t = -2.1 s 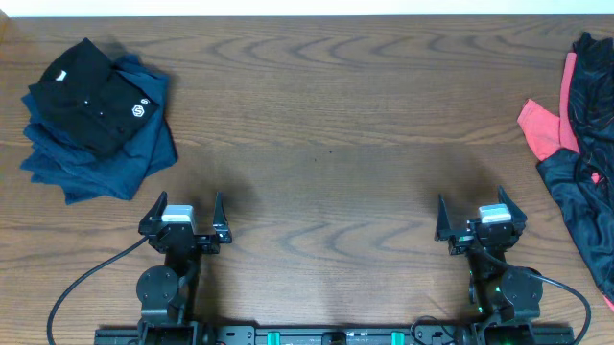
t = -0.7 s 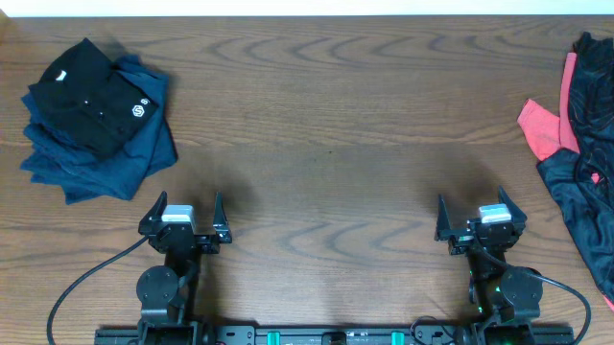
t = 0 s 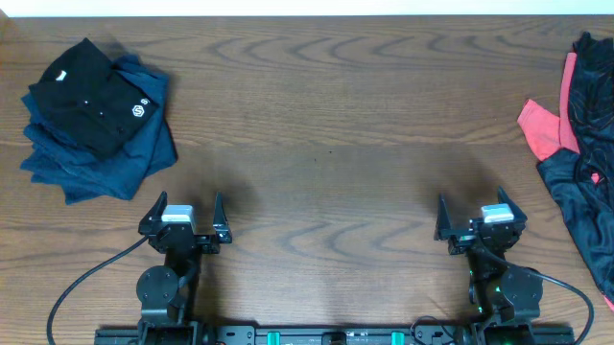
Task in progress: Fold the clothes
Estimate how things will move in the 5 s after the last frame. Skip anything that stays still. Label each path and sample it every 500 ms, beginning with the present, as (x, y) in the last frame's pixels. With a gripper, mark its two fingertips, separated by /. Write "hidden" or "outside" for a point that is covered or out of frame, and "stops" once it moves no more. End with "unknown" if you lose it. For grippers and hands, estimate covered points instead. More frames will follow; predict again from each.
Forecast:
black patterned jersey: (590, 168) (590, 168) (590, 168) (590, 168) (590, 168) (590, 168) (585, 166) (558, 157) (531, 147) (496, 140) (485, 141)
coral red garment: (579, 158) (579, 158) (579, 158) (579, 158) (579, 158) (579, 158) (579, 159) (583, 161) (586, 163) (571, 174) (563, 180)
robot's left gripper: (171, 192)/(222, 194) (170, 192)/(221, 192) (173, 189)/(223, 187) (176, 188)/(226, 187) (177, 188)/(226, 187) (177, 187)/(227, 187) (177, 187)/(227, 187) (178, 187)/(227, 187) (178, 188)/(227, 187) (178, 188)/(227, 187) (186, 158)/(234, 156)
robot's right gripper: (442, 195)/(496, 188) (459, 185)/(516, 185) (452, 160)/(507, 158) (529, 155)/(576, 176) (578, 190)/(612, 218) (581, 176)/(610, 204) (590, 182)/(590, 182) outside (446, 108)/(446, 108) (335, 102)/(359, 89) (437, 108)/(487, 116)

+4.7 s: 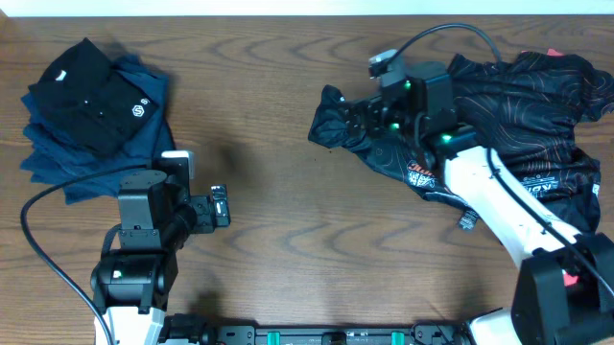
black patterned jersey: (485, 141) (485, 141) (485, 141) (485, 141) (485, 141) (459, 136) (423, 129) stops
coral red garment: (563, 180) (563, 180) (563, 180) (563, 180) (563, 180) (550, 178) (532, 174) stops
robot's left gripper: (178, 187)/(227, 186) (212, 139)/(256, 139) (292, 136)/(327, 143) (320, 137)/(353, 142) (343, 128)/(343, 128) (255, 57)/(265, 55) (271, 142)/(309, 138) (351, 188)/(389, 190) (394, 192)/(427, 190) (388, 162)/(389, 162) (353, 152)/(354, 152)
robot's right gripper: (345, 103)/(385, 90) (483, 123)/(534, 141) (506, 141)/(556, 165) (504, 142)/(554, 166) (504, 143)/(554, 167) (504, 144)/(553, 167) (503, 150)/(553, 174) stops

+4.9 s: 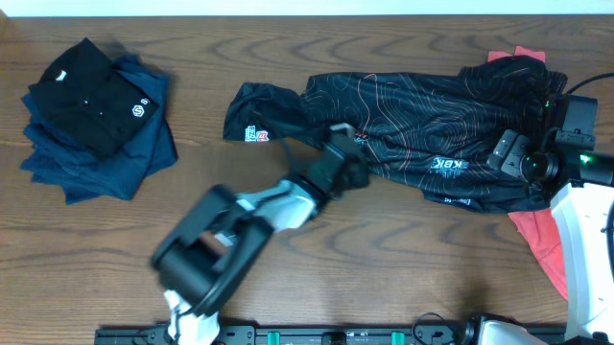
black patterned jersey: (418, 129) (418, 129) (418, 129) (417, 129) (415, 128) (398, 127) (384, 127) (384, 127) (384, 127) (374, 138) (362, 152)
robot's left gripper: (363, 162)/(364, 162) (280, 110)/(285, 108) (348, 166)/(374, 161) (388, 171)/(401, 167) (353, 146)/(354, 146) (264, 151)/(296, 132) (316, 188)/(354, 179) (356, 196)/(385, 186) (369, 187)/(370, 186) (334, 210)/(335, 210) (263, 220)/(264, 220)
robot's right gripper: (504, 152)/(554, 176) (504, 151)/(554, 175) (503, 153)/(554, 176) (504, 152)/(554, 176) (504, 152)/(554, 175) (504, 152)/(554, 175) (495, 160)/(536, 177) (490, 161)/(534, 179) (490, 161)/(534, 179) (490, 161)/(534, 178) (492, 159)/(522, 170)

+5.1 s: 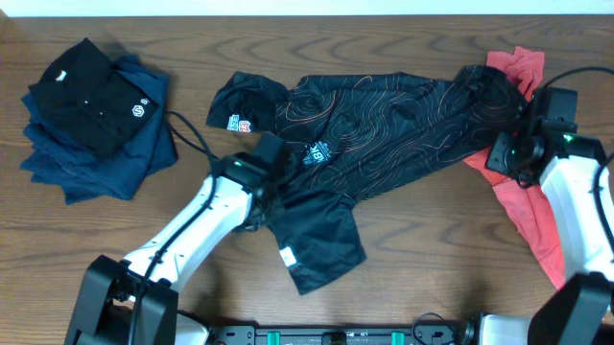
black patterned jersey: (360, 152) (357, 152) (375, 150) (393, 149) (395, 149) (395, 149) (386, 149) (371, 150) (361, 150) stops
coral red garment: (532, 174) (535, 176) (556, 179) (572, 180) stops
robot's left gripper: (259, 215)/(260, 215) (255, 206)/(256, 206) (255, 206)/(256, 205) (257, 207)/(258, 206) (290, 212)/(315, 205) (323, 226)/(348, 221) (337, 219)/(338, 219) (244, 191)/(245, 191) (247, 201)/(248, 201) (247, 202)/(248, 202) (250, 197)/(251, 197)
robot's right gripper: (496, 155)/(511, 161) (486, 146)/(486, 146) (531, 145)/(532, 145) (554, 151)/(567, 160) (551, 139)/(578, 159) (555, 121)/(585, 140) (536, 123)/(563, 139) (519, 134)/(546, 148) (498, 184)/(523, 197) (507, 184)/(511, 187) (514, 182)/(514, 182)

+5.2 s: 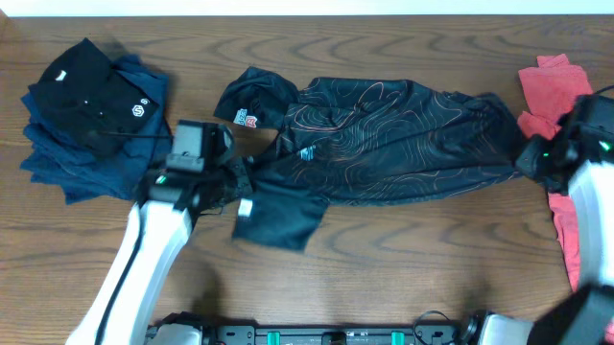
black patterned jersey: (365, 150) (351, 136) (374, 161) (365, 122) (368, 43) (360, 61) (355, 110) (356, 121) (357, 131) stops
robot's left gripper: (251, 176)/(251, 175) (204, 140)/(205, 140) (190, 111)/(191, 111) (226, 32)/(227, 32) outside (213, 83)/(214, 83) (239, 202)/(240, 202) (237, 238)/(238, 238) (225, 210)/(226, 210) (229, 155)/(230, 155) (233, 142)/(236, 141)
robot's right gripper: (534, 163)/(534, 163) (595, 134)/(595, 134) (605, 100)/(605, 100) (530, 42)/(530, 42) outside (561, 79)/(561, 79) (514, 182)/(514, 182) (512, 209)/(512, 209) (540, 190)/(540, 190) (516, 149)/(516, 149) (497, 134)/(500, 136)

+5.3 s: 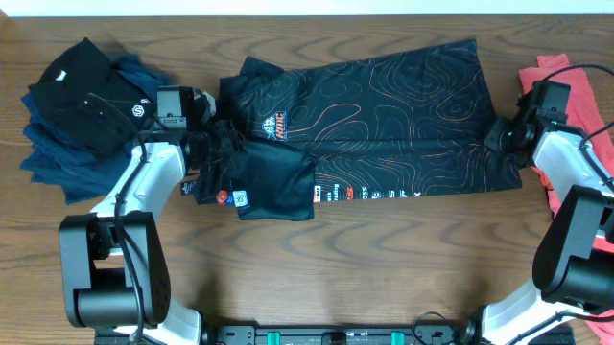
robot's left gripper: (226, 147)/(245, 139) (251, 181)/(272, 175) (280, 188)/(303, 189) (298, 183)/(321, 187) (302, 180)/(324, 184) (303, 183)/(310, 185) (291, 178)/(293, 179) (283, 141)/(295, 143) (255, 165)/(276, 167) (235, 167)/(255, 167) (234, 180)/(255, 180)
robot's right gripper: (487, 138)/(501, 146) (493, 167)/(507, 174) (492, 177)/(505, 184) (492, 178)/(505, 185) (492, 178)/(506, 185) (492, 178)/(505, 185) (492, 178)/(505, 185) (492, 179)/(505, 186) (493, 175)/(506, 182) (495, 164)/(509, 171) (492, 165)/(512, 174)

